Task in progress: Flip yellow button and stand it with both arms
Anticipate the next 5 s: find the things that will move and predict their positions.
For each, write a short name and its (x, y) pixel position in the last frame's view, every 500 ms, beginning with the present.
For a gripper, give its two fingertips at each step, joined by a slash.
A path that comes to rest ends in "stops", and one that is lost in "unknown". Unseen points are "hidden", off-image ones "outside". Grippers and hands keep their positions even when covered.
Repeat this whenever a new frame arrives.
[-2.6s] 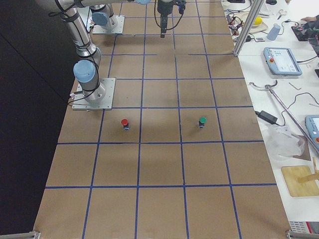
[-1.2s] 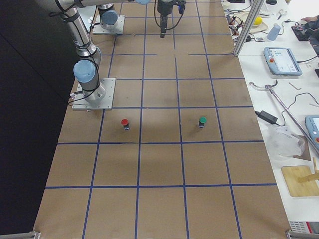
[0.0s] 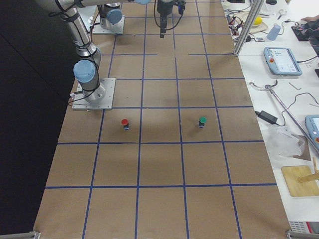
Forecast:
yellow push button: hidden hidden hidden hidden (166, 23) (166, 24) (167, 25) (167, 26) (164, 23) (160, 19) (162, 19)
robot's left gripper: (171, 6)/(162, 7) (170, 8)/(161, 8) (168, 9)/(162, 9) (167, 11)/(163, 11) (169, 18)/(166, 18) (169, 23)/(166, 22) (169, 28)/(166, 26) (169, 27)/(166, 23) (166, 22)/(162, 19) (164, 19)/(160, 15) (165, 18)/(161, 14)
robot's right gripper: (162, 28)/(162, 37) (162, 28)/(162, 37) (162, 28)/(161, 37) (161, 28)/(161, 38) (161, 28)/(161, 38) (161, 28)/(161, 38) (161, 23)/(160, 34) (165, 13)/(162, 27) (169, 10)/(164, 26) (168, 13)/(163, 28) (165, 11)/(158, 26)

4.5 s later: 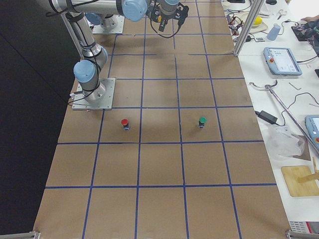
yellow push button: (160, 19) (162, 19) (163, 20) (163, 20) (163, 20) (163, 20) (161, 27) (159, 37) (159, 69) (160, 86) (161, 103)
robot's left gripper: (164, 19)/(160, 15) (165, 18)/(161, 14) (165, 17)/(162, 13) (165, 17)/(161, 13) (166, 17)/(161, 12) (167, 20)/(157, 7) (169, 20)/(159, 10) (167, 10)/(158, 5) (165, 1)/(158, 2) outside outside
robot's right gripper: (168, 13)/(162, 28) (165, 11)/(158, 26) (165, 10)/(159, 24) (164, 13)/(160, 21) (163, 14)/(160, 20) (163, 14)/(160, 20) (162, 19)/(159, 25) (158, 31)/(156, 37) (159, 64)/(158, 69) (160, 87)/(161, 91) (159, 101)/(161, 106)

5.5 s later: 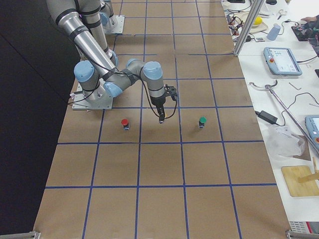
robot's right gripper: (161, 114)/(162, 119) (163, 116)/(164, 121) (164, 118)/(165, 122) (164, 118)/(165, 123) (163, 116)/(165, 124) (162, 110)/(163, 121) (163, 94)/(163, 107) (166, 70)/(165, 83) (163, 44)/(164, 55) (157, 34)/(159, 44) (154, 34)/(155, 44)

